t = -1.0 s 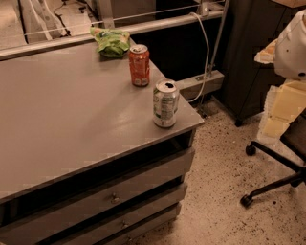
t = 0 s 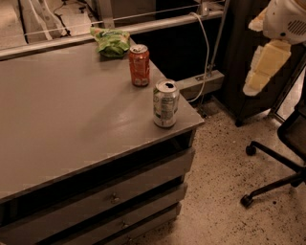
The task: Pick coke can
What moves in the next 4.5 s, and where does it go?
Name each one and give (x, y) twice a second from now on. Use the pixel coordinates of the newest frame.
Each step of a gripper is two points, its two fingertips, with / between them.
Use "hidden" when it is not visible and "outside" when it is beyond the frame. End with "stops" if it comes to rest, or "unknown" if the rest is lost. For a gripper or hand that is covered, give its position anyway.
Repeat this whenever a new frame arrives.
red coke can: (140, 66) (140, 66) (140, 66) (140, 66) (140, 66) (140, 66) (140, 66) (139, 63) (137, 56) (136, 47)
robot gripper: (250, 91)/(251, 26) (223, 68)/(231, 15) (191, 59)/(203, 17) (161, 53)/(177, 20) (143, 51)/(160, 22) (138, 59)/(153, 29) (133, 70)/(146, 36) (131, 67)/(141, 43) (129, 55)/(136, 41) (127, 46)/(135, 31)

